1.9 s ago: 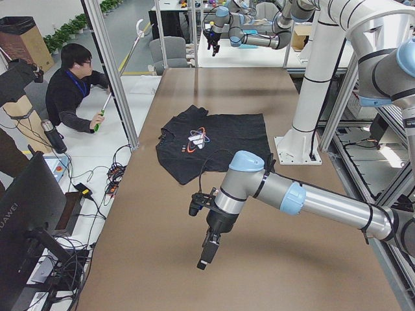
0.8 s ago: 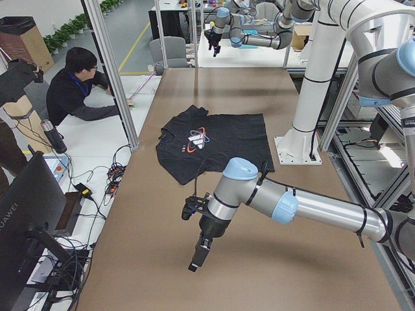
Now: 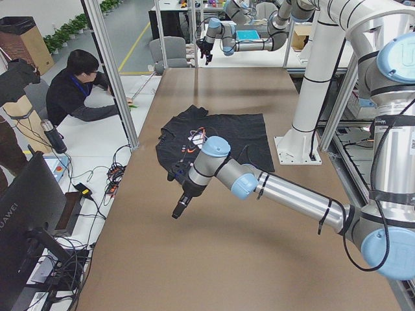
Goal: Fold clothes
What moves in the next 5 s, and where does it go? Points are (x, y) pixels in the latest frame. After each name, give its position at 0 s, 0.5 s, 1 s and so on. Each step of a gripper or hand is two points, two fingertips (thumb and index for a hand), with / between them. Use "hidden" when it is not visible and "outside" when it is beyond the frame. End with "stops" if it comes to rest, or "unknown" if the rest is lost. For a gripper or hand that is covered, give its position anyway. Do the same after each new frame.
left gripper: (174, 218)/(177, 212) (172, 202)/(174, 197) (170, 188)/(172, 184) (170, 179)/(172, 175) (170, 174)/(172, 170) (170, 173)/(172, 169) (170, 172)/(172, 168) (170, 174)/(172, 170) (171, 175)/(173, 171) (173, 173)/(175, 169) (175, 171)/(177, 167)
right gripper: (206, 65)/(201, 59) (198, 81)/(195, 75) (193, 94)/(191, 88) (194, 102)/(192, 97) (194, 107)/(192, 103) (194, 108)/(193, 105) (194, 107)/(193, 105) (192, 105)/(191, 104) (189, 106)/(188, 104) (186, 109)/(185, 108) (183, 113)/(182, 112)
person's right hand: (130, 99)/(134, 102) (114, 94)/(117, 95) (102, 90)/(106, 90) (102, 90)/(106, 90) (100, 89)/(105, 88) (98, 86)/(102, 84) stops
person's left hand: (109, 89)/(109, 94) (104, 89)/(102, 94) (101, 90)/(98, 95) (100, 90)/(97, 95) (99, 89)/(96, 94) (98, 85)/(94, 90) stops

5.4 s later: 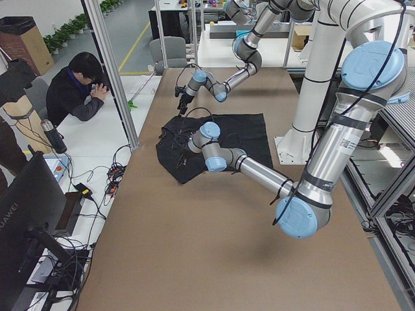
left gripper: (177, 170)/(178, 166) (179, 178)/(179, 174) (179, 184)/(179, 179) (179, 186)/(178, 183) (180, 182)/(180, 180) (183, 174)/(183, 173) (183, 159)/(183, 157) (182, 140)/(182, 138) (180, 132)/(180, 130) (179, 134)/(180, 131) (190, 140)/(190, 136)
right gripper: (180, 116)/(180, 115) (180, 115)/(179, 111) (180, 114)/(179, 109) (181, 114)/(179, 108) (182, 113)/(180, 108) (183, 112)/(182, 107) (184, 111)/(183, 106) (185, 109)/(184, 104) (185, 109)/(184, 104) (187, 109)/(186, 103) (200, 106)/(199, 101)

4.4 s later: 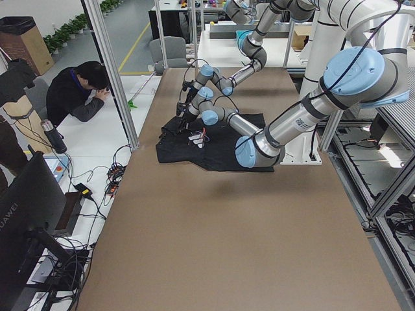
left gripper: (178, 133)/(178, 130) (188, 139)/(189, 135) (199, 144)/(199, 140) (214, 147)/(213, 144) (224, 149)/(222, 146) (226, 151)/(223, 148) (226, 152)/(224, 150) (226, 153)/(223, 151) (226, 154)/(223, 151) (226, 154)/(223, 152) (241, 155)/(237, 153)
right gripper: (185, 109)/(184, 104) (199, 106)/(197, 102) (212, 104)/(211, 99) (224, 102)/(223, 98) (236, 102)/(235, 98) (246, 105)/(245, 101) (254, 109)/(253, 105) (259, 113)/(258, 110) (261, 115)/(260, 112) (261, 115)/(260, 114) (257, 113)/(257, 112)

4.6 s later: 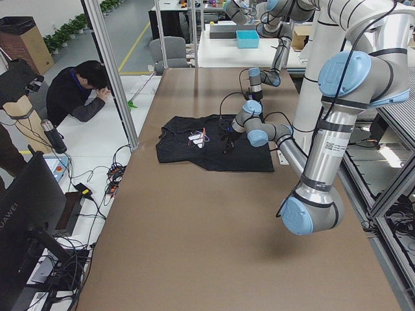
left gripper: (226, 154)/(223, 152) (243, 156)/(239, 153) (259, 157)/(255, 154) (273, 159)/(268, 157) (273, 168)/(268, 165) (273, 175)/(268, 171) (275, 173)/(270, 170) stops
right gripper: (261, 115)/(260, 114) (257, 113)/(256, 112) (253, 110)/(252, 109) (250, 108)/(249, 107) stops

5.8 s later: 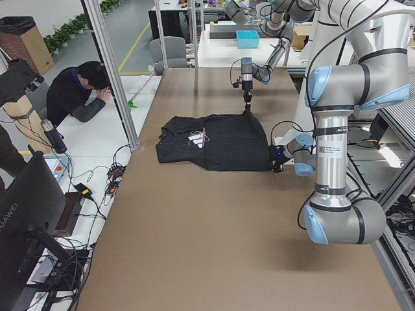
black printed T-shirt: (215, 142) (214, 141) (214, 139) (223, 137) (235, 135) (230, 137) (224, 140) (218, 143) (214, 144) (210, 145) (206, 146)
left gripper: (274, 172)/(272, 170) (273, 162)/(272, 160) (272, 152)/(271, 151) (276, 138)/(275, 137) (281, 124)/(280, 122) (266, 129)/(265, 128) (248, 136)/(248, 135) (231, 144)/(231, 142) (217, 150)/(217, 149) (202, 156)/(202, 155) (187, 163)/(187, 162)
right gripper: (248, 106)/(248, 105) (248, 104)/(247, 103) (248, 101)/(247, 100) (255, 91)/(254, 90) (263, 80)/(261, 79) (248, 83)/(247, 82) (231, 87)/(230, 86) (215, 92)/(214, 90) (208, 95)/(207, 94) (201, 98)/(201, 97) (194, 102)/(194, 100)

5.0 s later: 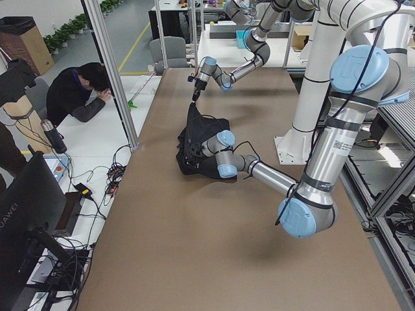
black printed T-shirt: (206, 146) (206, 147) (205, 148) (204, 149) (204, 150) (203, 151) (203, 151) (203, 151) (204, 151) (211, 151) (218, 151)
right gripper: (194, 102)/(193, 100) (192, 102)/(192, 101) (191, 103)/(191, 102) (199, 107)/(199, 105) (208, 111)/(207, 107) (216, 115)/(215, 110) (219, 116)/(218, 113) (222, 118)/(221, 115) (226, 119)/(225, 117) (241, 121)/(240, 119) (255, 122)/(254, 120)
person's left hand: (102, 90)/(99, 93) (102, 90)/(98, 93) (102, 89)/(98, 93) (100, 88)/(96, 92) (99, 87)/(94, 91) (98, 86)/(91, 90) stops

